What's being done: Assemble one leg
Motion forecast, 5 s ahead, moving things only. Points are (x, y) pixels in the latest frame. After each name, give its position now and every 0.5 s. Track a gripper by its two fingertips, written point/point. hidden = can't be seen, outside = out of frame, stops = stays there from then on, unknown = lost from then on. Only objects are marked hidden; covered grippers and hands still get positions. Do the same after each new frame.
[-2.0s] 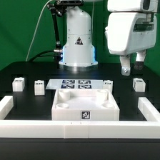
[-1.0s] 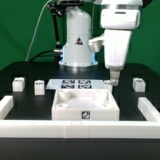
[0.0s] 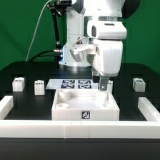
white square tabletop: (86, 105) (86, 105) (86, 105) (86, 105) (86, 105) (86, 105) (87, 106) (90, 107) (105, 109) (115, 110) (115, 111)
gripper: (102, 90)/(96, 83) (101, 90)/(95, 83) (93, 90)/(89, 84) (92, 92)/(89, 85) (90, 98)/(88, 91) (90, 98)/(88, 94) (89, 96)/(89, 95) (89, 96)/(89, 95) (108, 100)/(107, 99) (113, 102)/(112, 101) (113, 103)/(111, 100)

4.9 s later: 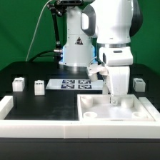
gripper: (113, 103)/(111, 100) (114, 106)/(110, 98) (114, 105)/(110, 97) (117, 80)/(115, 76) (114, 80)/(118, 75) (116, 79)/(132, 76) (127, 76)/(147, 74) (130, 77)/(150, 75) (130, 75)/(150, 73) (132, 75)/(151, 74) (130, 81)/(148, 81)

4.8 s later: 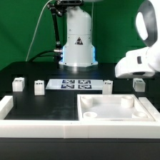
white table leg with tags: (139, 85) (137, 85) (135, 85) (136, 85) (135, 77) (136, 72) (131, 72) (131, 71) (131, 71) (133, 69) (135, 69)
gripper: (132, 78)/(151, 78) (127, 84)/(145, 84) (127, 85)/(142, 85) (130, 85)/(139, 85) (129, 75)/(137, 74) (130, 72)/(139, 72) (125, 72)/(134, 71) (127, 71)/(136, 70) (126, 69)/(135, 68) (124, 67)/(133, 66) (128, 69)/(139, 68)

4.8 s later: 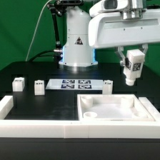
white table leg with tags: (134, 67) (136, 72) (138, 78) (141, 90) (141, 94) (143, 96) (143, 100) (142, 101) stops
gripper: (127, 66)/(138, 65) (128, 70)/(139, 68) (130, 76)/(141, 75) (133, 86)/(145, 85) (133, 92)/(145, 90) (135, 96)/(146, 94) (135, 100)/(146, 99) (129, 101)/(151, 98) (128, 101)/(153, 98) (128, 95)/(154, 91) (129, 93)/(155, 87)

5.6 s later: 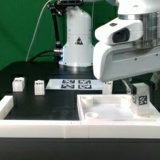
white table leg with tags: (140, 101) (141, 101) (142, 101) (142, 102) stops
gripper: (133, 94)/(149, 90) (136, 93)/(148, 91) (135, 93)/(149, 93) (133, 92)/(145, 95) (134, 92)/(142, 95) (134, 90)/(147, 97) (133, 91)/outside (133, 95)/outside (132, 97)/(158, 93) (137, 96)/(150, 95) (134, 96)/(147, 97)

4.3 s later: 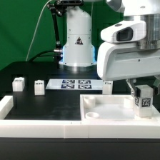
gripper: (138, 96)/(151, 94) (134, 96)/(148, 96) (134, 95)/(145, 98) (136, 94)/(141, 98) (136, 92)/(146, 100) (128, 94)/(155, 99) (131, 96)/outside (135, 97)/(156, 95) (136, 97)/(149, 96) (135, 97)/(147, 98) (139, 96)/(146, 99)

